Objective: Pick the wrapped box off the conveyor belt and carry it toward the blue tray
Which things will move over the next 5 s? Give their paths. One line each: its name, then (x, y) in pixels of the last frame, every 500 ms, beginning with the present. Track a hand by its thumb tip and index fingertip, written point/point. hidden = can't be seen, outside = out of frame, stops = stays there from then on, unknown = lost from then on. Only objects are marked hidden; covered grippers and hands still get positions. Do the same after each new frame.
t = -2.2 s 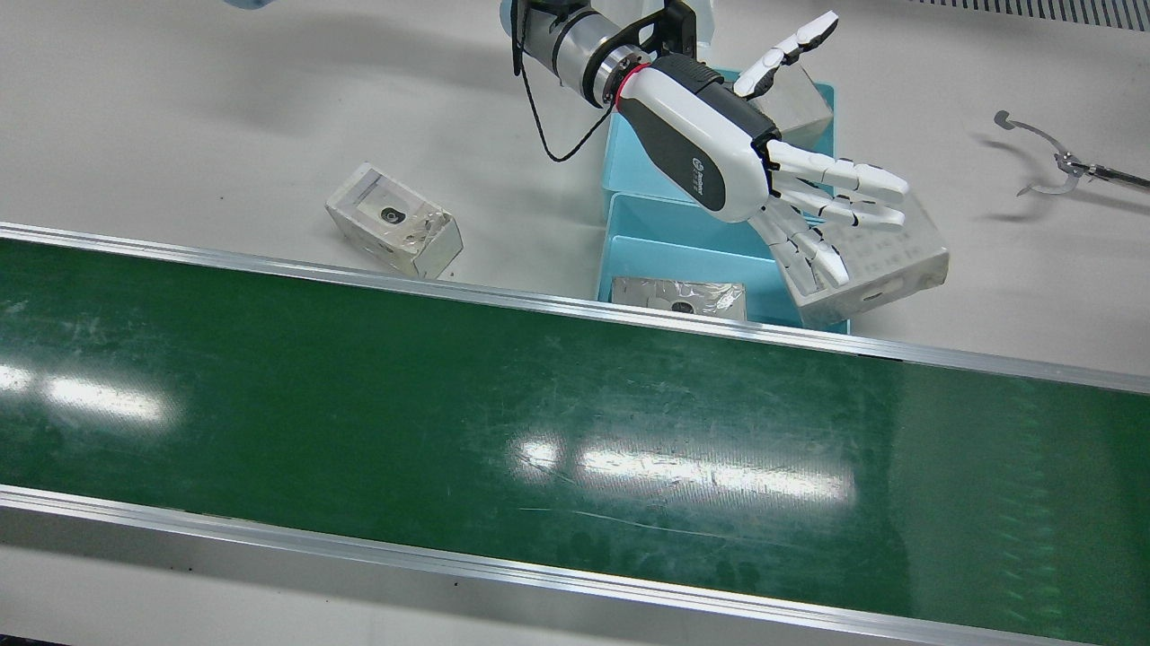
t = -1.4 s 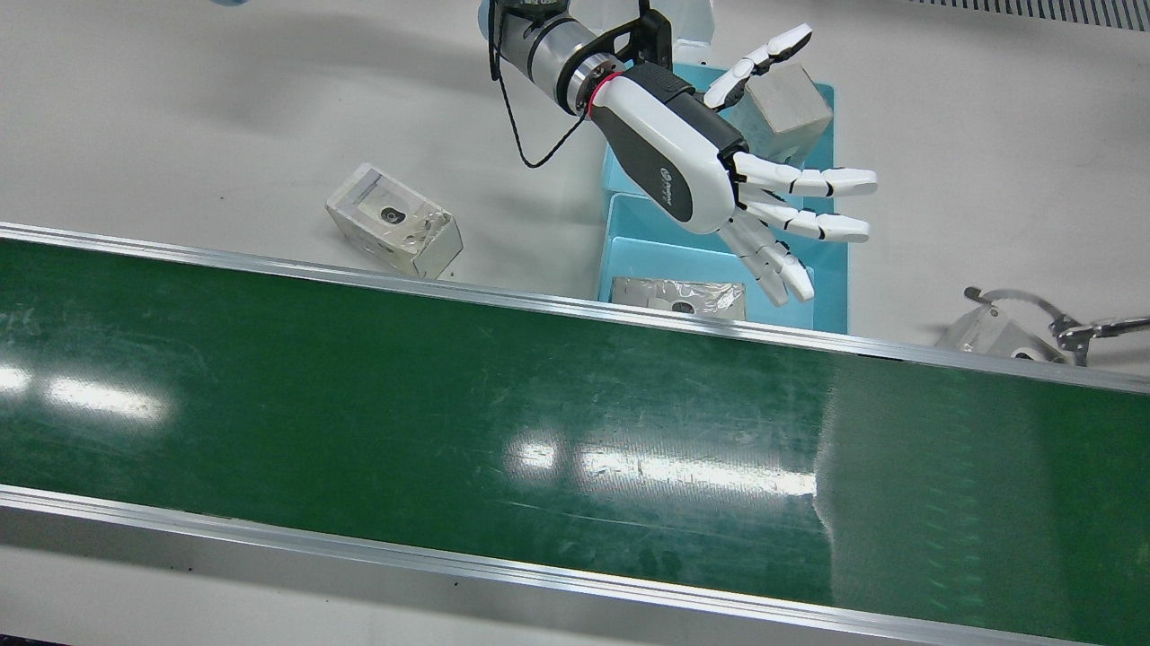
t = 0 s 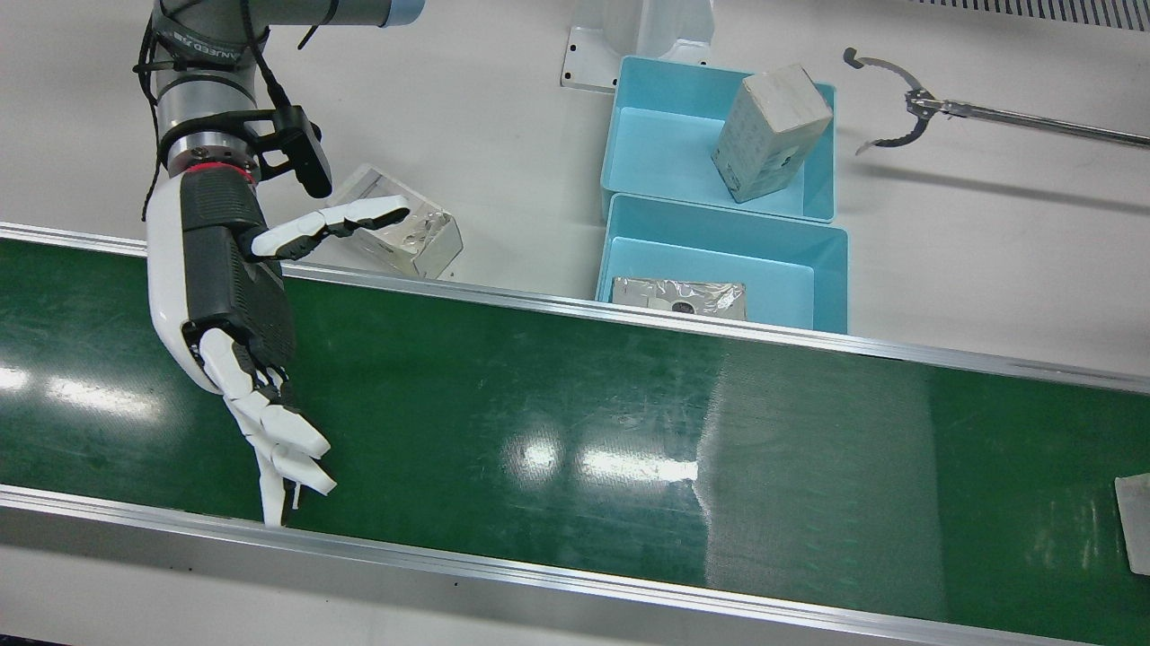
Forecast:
large wrapped white box: (1148, 524) (1144, 518) (1139, 512) (1113, 503) (1086, 494) (1059, 487) (1025, 481) (985, 474) (944, 468) (887, 459) (826, 451)
wrapped white box: (773, 133) (939, 178) (1106, 224) hidden hidden hidden hidden hidden hidden hidden hidden
small wrapped white box: (395, 222) (395, 222) (395, 222) (395, 222) (395, 222) (395, 222) (395, 222) (395, 222) (395, 222) (403, 213) (413, 201)
metal reacher tool with green handle: (1006, 117) hidden hidden hidden (1041, 230) (979, 262) (946, 257) (934, 222) (922, 187) (837, 183) (737, 199)
white five-fingered robot hand: (408, 210)/(327, 449) (338, 191)/(238, 448) (267, 173)/(149, 447) (251, 161)/(121, 421) (237, 147)/(96, 400) (222, 122)/(79, 413) (234, 122)/(106, 416) (267, 142)/(166, 412) (299, 161)/(227, 407) (314, 160)/(250, 398) (318, 156)/(245, 401)

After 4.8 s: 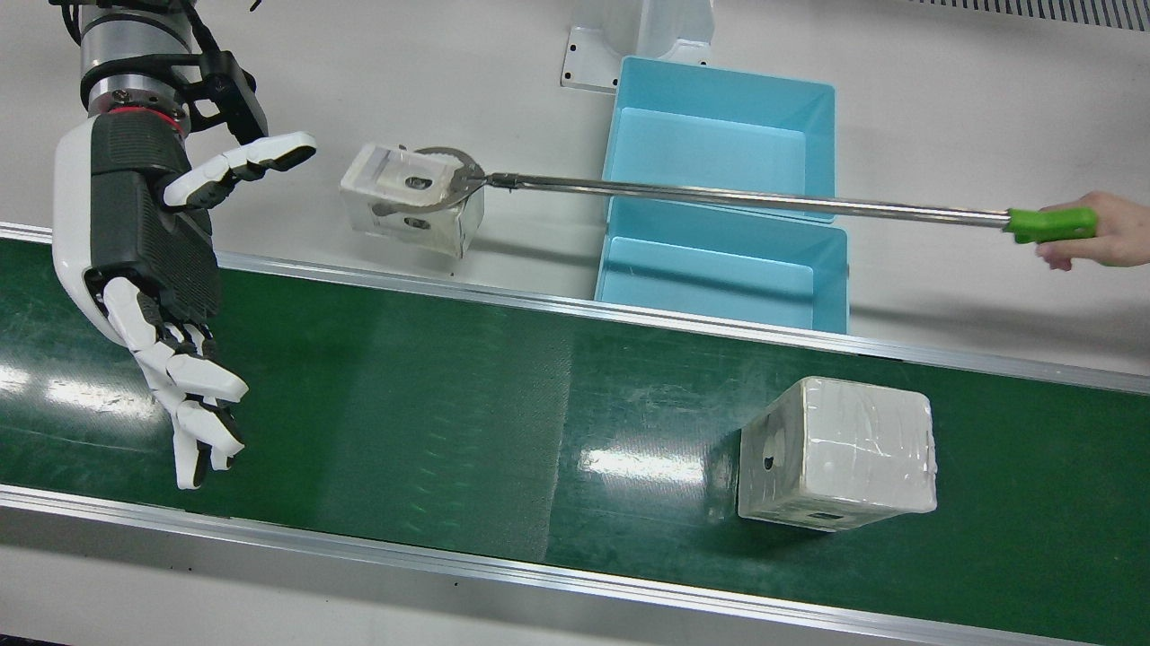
large wrapped white box: (839, 452) (798, 447) (756, 442) (717, 436) (679, 431) (641, 425) (599, 420) (556, 415) (496, 408) (456, 402) (498, 327)
metal reacher tool with green handle: (737, 199) hidden hidden hidden hidden (1028, 154) stops
white five-fingered robot hand: (314, 147)/(244, 389) (324, 175)/(247, 424) (334, 202)/(249, 459) (346, 218)/(264, 471) (360, 227)/(289, 465) (373, 235)/(313, 460) (405, 247)/(346, 467) (438, 260)/(379, 475) (453, 274)/(406, 484) (460, 282)/(419, 485) (499, 221)/(477, 411)

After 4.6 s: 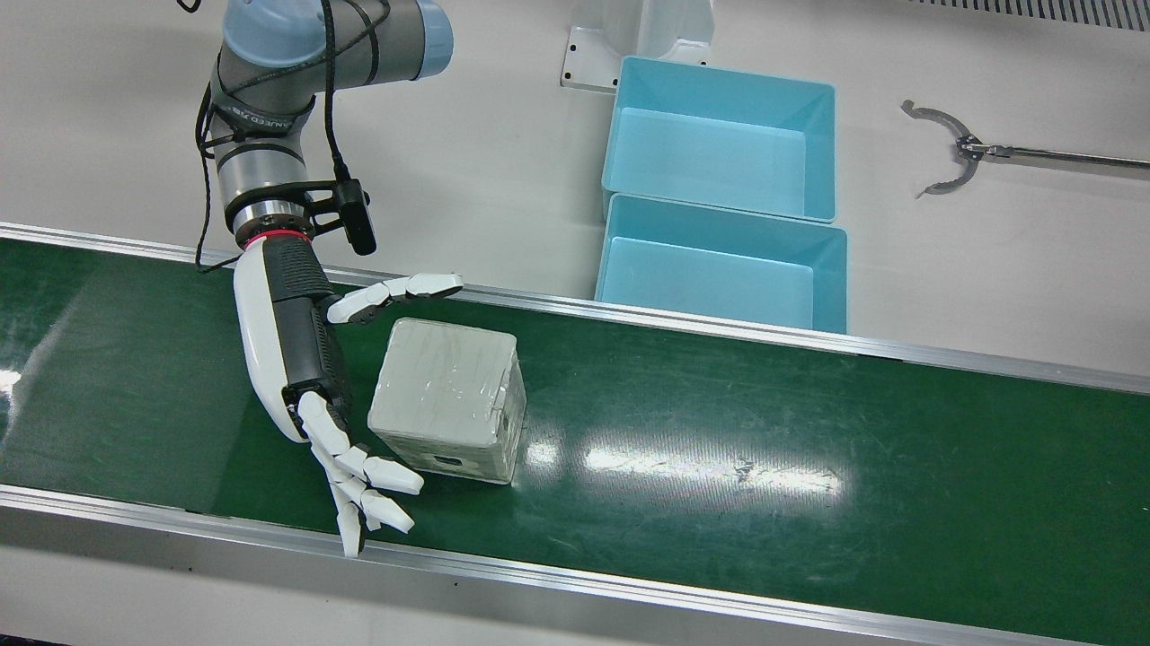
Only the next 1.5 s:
large wrapped white box: (447, 400) (516, 300) (585, 200) (641, 118)
white five-fingered robot hand: (462, 284)/(420, 484) (513, 198)/(499, 383) (565, 112)/(577, 282) (607, 41)/(641, 199)

